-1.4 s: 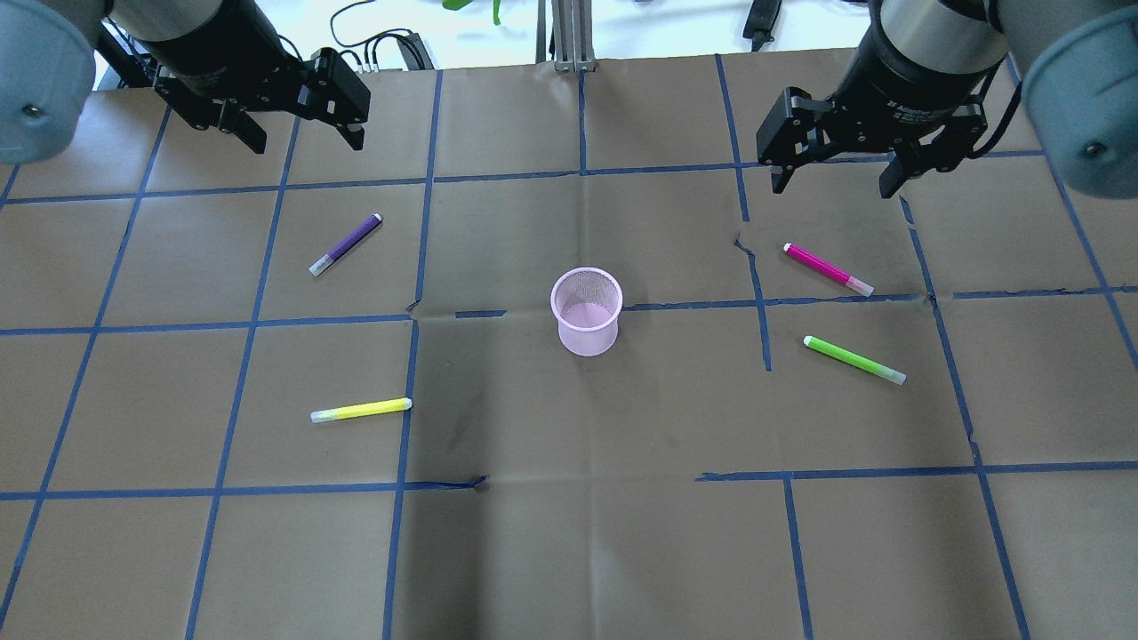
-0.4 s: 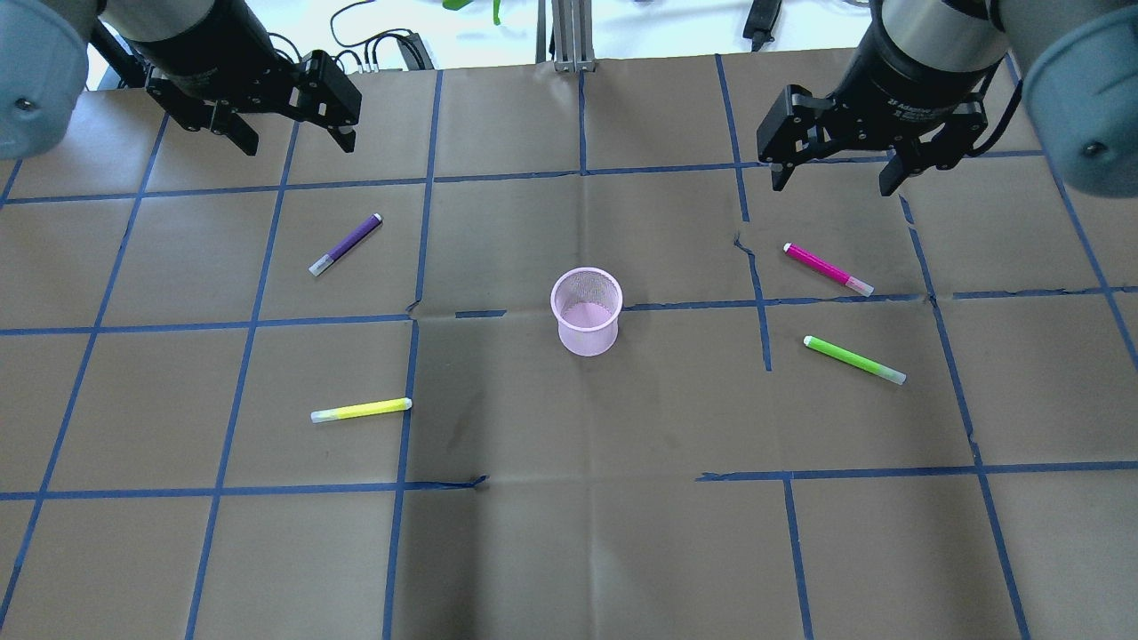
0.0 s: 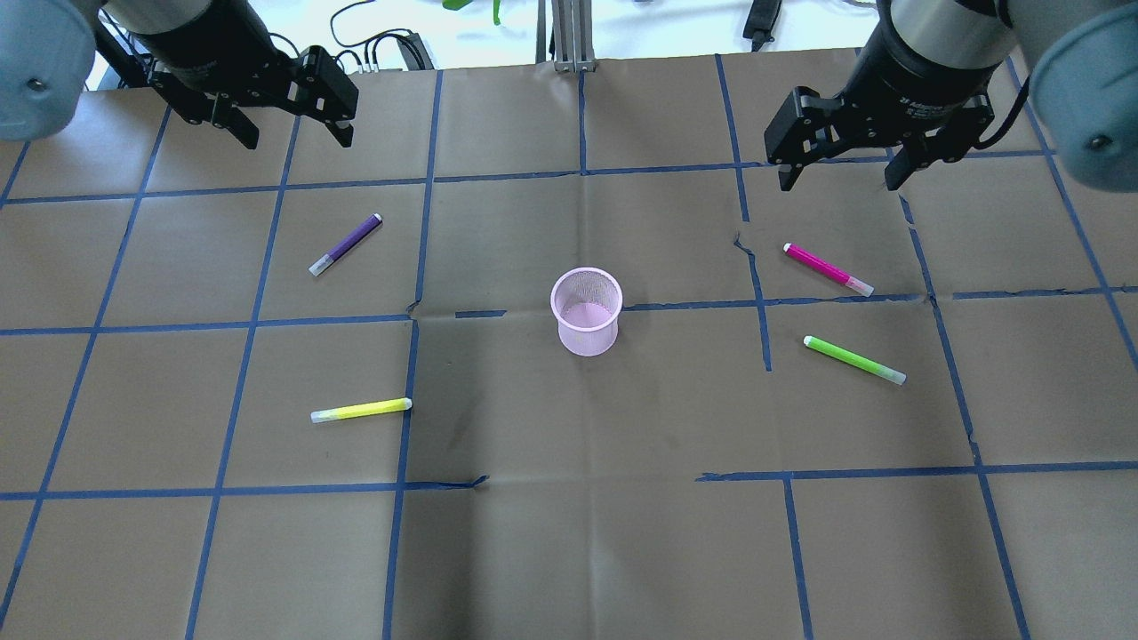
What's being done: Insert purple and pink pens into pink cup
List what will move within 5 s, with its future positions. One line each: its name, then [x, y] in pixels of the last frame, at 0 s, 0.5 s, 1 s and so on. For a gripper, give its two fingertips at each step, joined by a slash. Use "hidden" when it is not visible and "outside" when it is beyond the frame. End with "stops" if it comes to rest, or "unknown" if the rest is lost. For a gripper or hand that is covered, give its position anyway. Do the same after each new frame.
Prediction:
robot's left gripper: [260, 142]/[346, 140] [291, 163]/[363, 177] [274, 163]/[328, 197] [283, 169]/[328, 202] [317, 178]/[353, 213] [323, 188]/[357, 222] [334, 205]/[367, 237] [348, 206]/[377, 237] [347, 208]/[374, 239] [350, 216]/[376, 246] [360, 232]/[368, 241]
robot's right gripper: [788, 183]/[884, 183] [854, 193]/[938, 155] [922, 207]/[980, 150] [913, 226]/[958, 176] [869, 238]/[904, 191] [834, 246]/[864, 200] [820, 267]/[850, 224] [817, 284]/[849, 243] [817, 285]/[848, 244] [812, 284]/[843, 245] [817, 281]/[837, 255]

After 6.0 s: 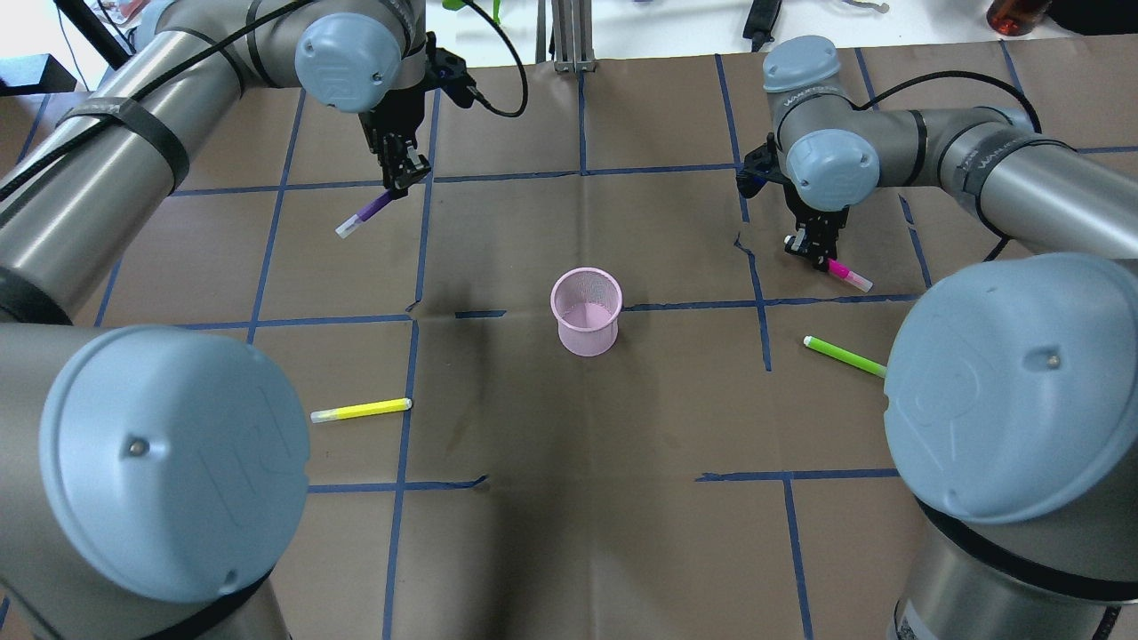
purple pen: [375, 204] [467, 195] [496, 217] [531, 235] [565, 253] [586, 265] [595, 276] [597, 294] [594, 306] stops
pink pen: [827, 263] [850, 191] [875, 146] [862, 141] [850, 136] [843, 134] [842, 138] [841, 142] [838, 145] [826, 152] [803, 178]
robot's left gripper: [418, 177]/[425, 185] [488, 171]/[496, 180] [532, 201]/[540, 212] [574, 208]/[582, 219] [590, 228]/[597, 240] [599, 252]/[605, 262] [606, 259]/[613, 269] [610, 263]/[617, 275] [594, 244]/[625, 292] [547, 231]/[588, 275] [428, 209]/[491, 242]
robot's right gripper: [826, 256]/[832, 248] [847, 192]/[852, 182] [871, 144]/[872, 130] [839, 139]/[840, 125] [836, 139]/[837, 124] [837, 148]/[837, 134] [836, 148]/[837, 134] [836, 154]/[836, 140] [834, 156]/[833, 142] [825, 160]/[824, 146] [799, 191]/[798, 178]

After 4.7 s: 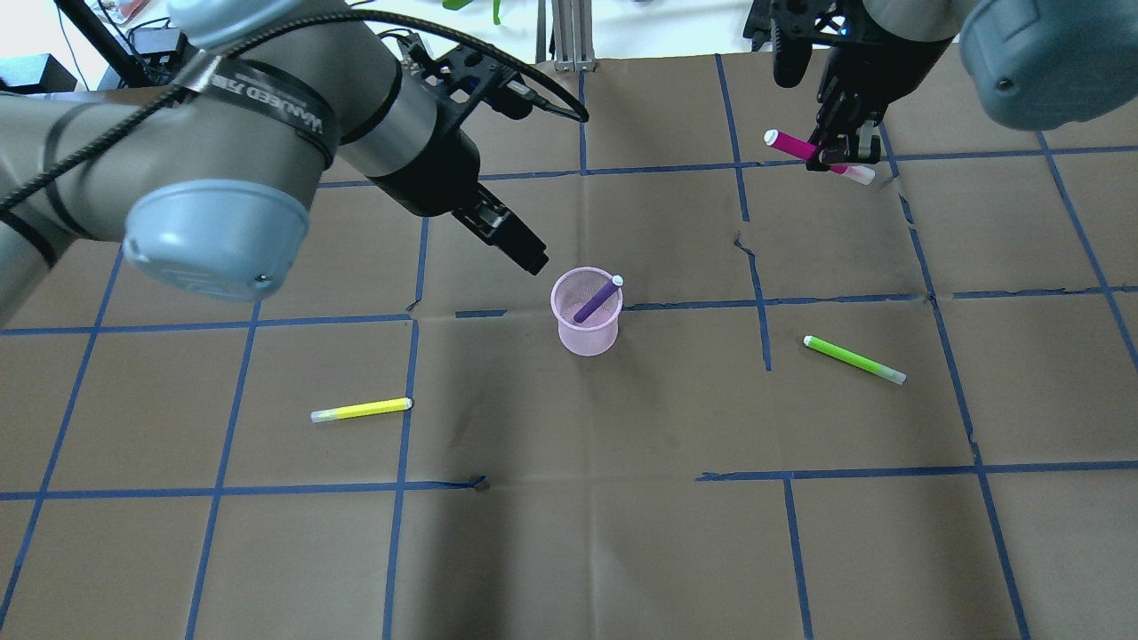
pink pen: [820, 156] [788, 191] [715, 211] [591, 231] [542, 263] [550, 282] [564, 282] [567, 292] [578, 303] stops
robot's left gripper: [492, 225]/[542, 264] [376, 202]/[449, 230] [257, 189]/[350, 201] [195, 218]/[296, 217] [189, 230]/[289, 224] stops
robot's right gripper: [815, 168]/[814, 155] [787, 200]/[787, 187] [718, 221]/[720, 209] [577, 238]/[581, 225] [529, 274]/[535, 261] [546, 277]/[552, 265] [558, 283]/[563, 271] [559, 291]/[564, 280] [550, 293]/[577, 249] [549, 242]/[597, 195] [624, 206]/[690, 182]

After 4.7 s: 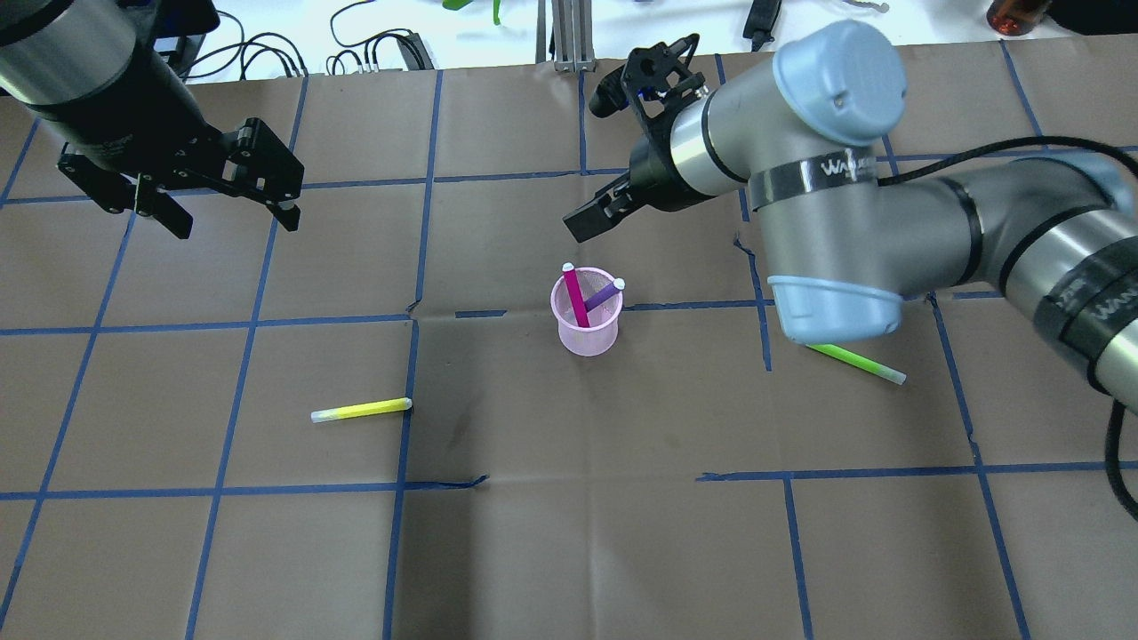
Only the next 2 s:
robot's right gripper: [573, 223]/[628, 183] [667, 197]/[739, 185] [755, 204]/[846, 204] [812, 203]/[911, 212] [827, 193]/[931, 204]

